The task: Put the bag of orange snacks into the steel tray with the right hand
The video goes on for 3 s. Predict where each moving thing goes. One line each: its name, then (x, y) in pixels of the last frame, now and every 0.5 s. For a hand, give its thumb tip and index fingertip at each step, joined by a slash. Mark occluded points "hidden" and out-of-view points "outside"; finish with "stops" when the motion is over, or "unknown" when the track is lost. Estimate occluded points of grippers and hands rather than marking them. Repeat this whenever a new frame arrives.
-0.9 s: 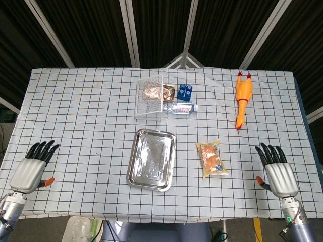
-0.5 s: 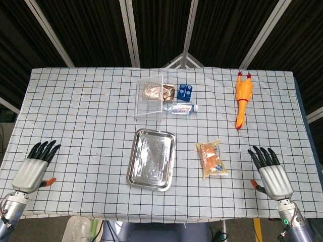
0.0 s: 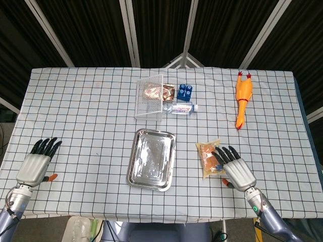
bag of orange snacks: (211, 159) (211, 159) (210, 162) (198, 163) (172, 160) (155, 157) (153, 155)
right hand: (223, 179)/(212, 152) (216, 175)/(203, 147) (211, 175)/(202, 154) (199, 174)/(191, 157) (174, 171)/(164, 153) (157, 167)/(145, 143) (175, 163)/(163, 135)

